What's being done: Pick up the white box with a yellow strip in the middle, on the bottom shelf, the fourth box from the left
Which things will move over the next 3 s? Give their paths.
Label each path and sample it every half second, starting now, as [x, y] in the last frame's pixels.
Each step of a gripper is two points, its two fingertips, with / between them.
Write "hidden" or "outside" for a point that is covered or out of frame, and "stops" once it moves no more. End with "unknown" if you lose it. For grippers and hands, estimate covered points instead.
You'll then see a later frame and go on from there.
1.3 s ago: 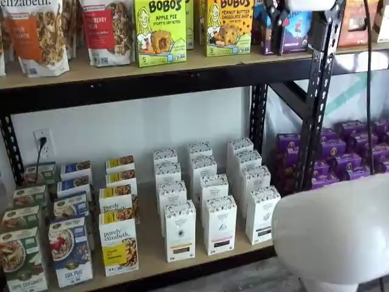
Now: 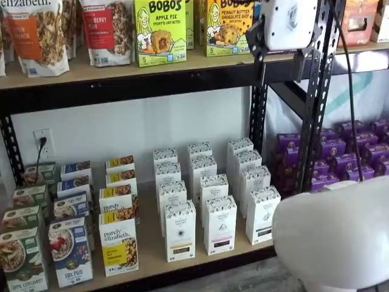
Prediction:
gripper: [259, 81]/[294, 78] [249, 110]/[280, 107] [236, 133]/[265, 128] [219, 164]/[246, 159] [210, 173]/[236, 168] [204, 183]/[228, 179] [190, 199]/[214, 195]

